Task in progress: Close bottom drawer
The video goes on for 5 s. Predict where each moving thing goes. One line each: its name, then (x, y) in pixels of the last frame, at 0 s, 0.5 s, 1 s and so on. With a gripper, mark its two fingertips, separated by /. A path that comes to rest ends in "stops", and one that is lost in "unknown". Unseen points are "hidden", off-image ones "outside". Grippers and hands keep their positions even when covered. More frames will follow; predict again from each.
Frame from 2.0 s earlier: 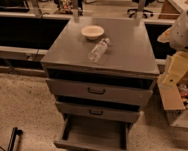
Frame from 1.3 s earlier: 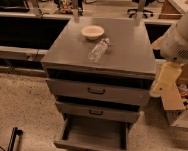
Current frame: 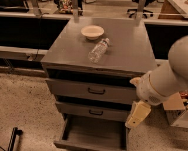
robot gripper: (130, 81)/(128, 126) (130, 104)/(131, 146) (127, 108)/(128, 150) (119, 112)/(121, 150) (111, 116)/(114, 150) (105, 119)/(106, 150) (103, 118)/(100, 150) (102, 122)/(100, 150) (107, 127)/(105, 150) (115, 132)/(112, 150) (119, 138)/(116, 150)

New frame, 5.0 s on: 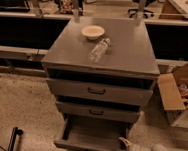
gray drawer with black handle: (94, 134) (94, 134) (94, 134) (94, 134) (94, 134) (94, 133) (95, 132) (96, 127) (96, 127) (96, 126) (96, 124)
robot gripper: (119, 138)/(116, 150) (116, 148)/(115, 150) (114, 150)/(113, 150) (111, 150)/(110, 150) (109, 150)/(108, 150) (108, 150)/(107, 150) (107, 150)/(106, 150) (106, 143)/(105, 145) (105, 142)/(104, 144) (104, 139)/(103, 141) (104, 136)/(103, 138)

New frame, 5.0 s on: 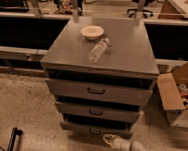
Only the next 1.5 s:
robot gripper: (104, 136)/(103, 138) (105, 132)/(104, 134) (106, 130)/(105, 132) (106, 130)/(106, 132)

